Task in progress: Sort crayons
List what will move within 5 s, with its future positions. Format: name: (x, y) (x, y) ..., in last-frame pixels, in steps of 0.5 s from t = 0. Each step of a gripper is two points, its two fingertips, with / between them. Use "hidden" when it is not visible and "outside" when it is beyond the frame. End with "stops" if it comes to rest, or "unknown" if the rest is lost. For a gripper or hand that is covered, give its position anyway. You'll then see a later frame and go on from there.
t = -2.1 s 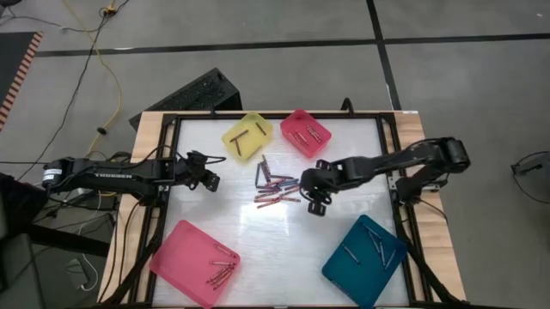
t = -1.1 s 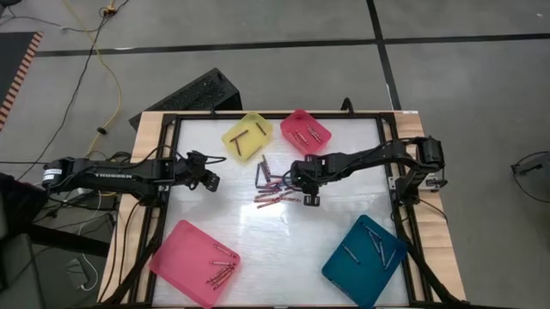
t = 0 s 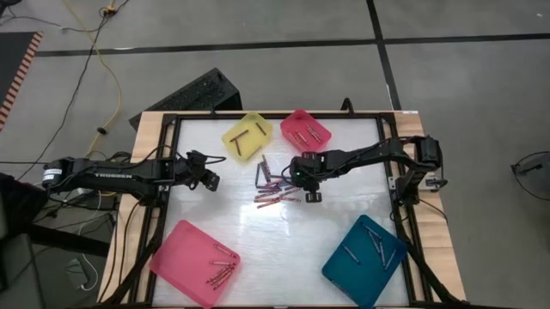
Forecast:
purple crayon: (282, 177) (282, 177) (282, 177) (279, 175) (267, 171) (258, 165) (255, 153) (251, 142) (250, 140) (251, 143) (251, 147)
robot's right gripper: (303, 184)/(303, 177) (305, 186)/(304, 181) (304, 187)/(304, 186) (304, 194)/(304, 194) (288, 189)/(288, 189) (257, 165)/(257, 165) (248, 141)/(248, 141) (258, 133)/(258, 133) (259, 134)/(260, 134) (260, 134)/(261, 132) (257, 129)/(259, 126)

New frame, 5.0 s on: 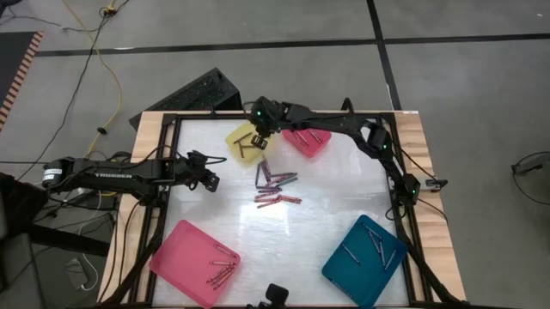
robot's right gripper: (257, 129)/(259, 126) (275, 145)/(277, 142) (291, 180)/(293, 177) (272, 173)/(272, 169) (272, 159)/(274, 157) (266, 159)/(269, 156) (261, 164)/(264, 162) (267, 168)/(270, 166) (263, 168)/(266, 166) (257, 165)/(260, 163) (256, 169)/(259, 167)

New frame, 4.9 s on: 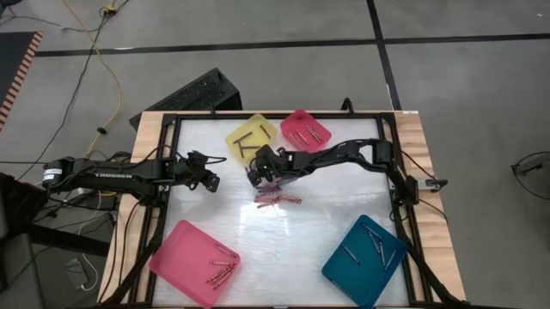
pink crayon: hidden hidden hidden hidden hidden hidden hidden (241, 175) (229, 194) (209, 222) (204, 254)
robot's right gripper: (255, 166)/(258, 164) (256, 169)/(259, 167) (257, 170)/(260, 168) (257, 170)/(259, 168) (255, 172)/(258, 171) (261, 175)/(262, 174) (261, 175)/(261, 175) (243, 177)/(243, 177) (233, 196)/(233, 196) (214, 223)/(214, 223) (206, 258)/(206, 257)

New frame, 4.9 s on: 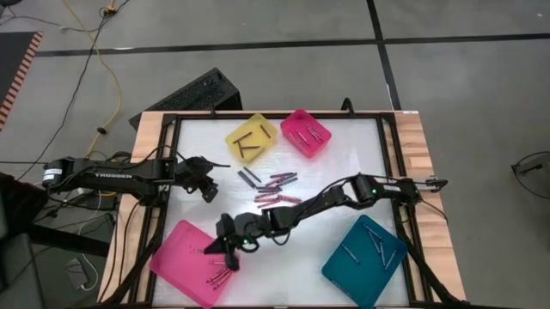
pink crayon: (202, 251) (213, 267) (216, 263) (218, 259) (221, 256) stops
robot's left gripper: (215, 181)/(218, 185) (214, 182)/(218, 186) (215, 184)/(219, 187) (215, 185)/(219, 188) (215, 185)/(219, 188) (215, 185)/(219, 188) (222, 190)/(225, 194) (227, 186)/(229, 190) (229, 170)/(232, 174) stops
robot's right gripper: (205, 253)/(205, 253) (218, 266)/(218, 266) (219, 265)/(219, 264) (218, 263)/(219, 261) (217, 256)/(218, 252) (257, 216)/(258, 212) (283, 199)/(284, 196) (273, 173)/(273, 170) stops

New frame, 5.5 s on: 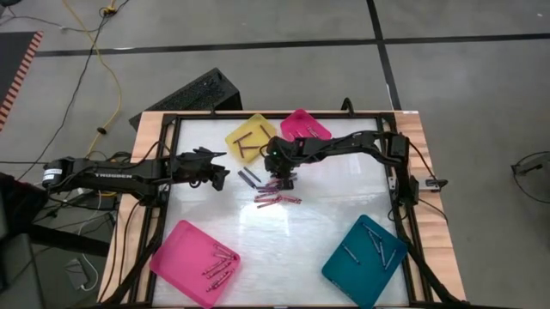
purple crayon: (282, 175) (282, 175) (281, 174) (280, 174) (279, 173) (255, 153) (247, 133) (250, 134) (253, 136) stops
robot's right gripper: (272, 176)/(271, 170) (276, 179)/(276, 172) (279, 175)/(279, 171) (280, 172)/(280, 172) (277, 171)/(277, 171) (252, 153)/(252, 153) (244, 131)/(245, 131) (246, 132)/(247, 130) (252, 129)/(254, 125) (268, 179)/(269, 175) (260, 190)/(260, 185)

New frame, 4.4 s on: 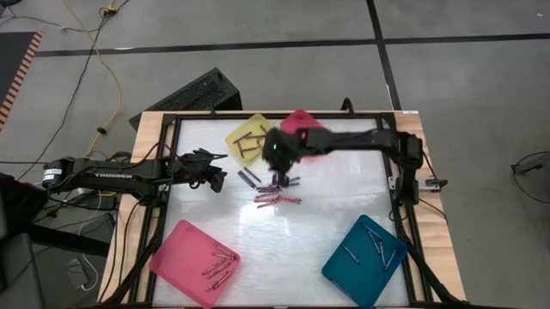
purple crayon: (269, 191) hidden hidden hidden hidden hidden hidden (243, 149) (243, 132) (249, 129) (247, 138)
red crayon: (278, 182) hidden hidden hidden hidden hidden hidden (276, 168) stops
robot's right gripper: (269, 170)/(269, 166) (260, 188)/(260, 184) (264, 193)/(265, 189) (268, 191)/(268, 188) (268, 191)/(268, 190) (262, 187)/(262, 186) (251, 177)/(251, 176) (238, 148)/(238, 148) (242, 131)/(242, 131) (247, 127)/(248, 126) (247, 127)/(249, 125)

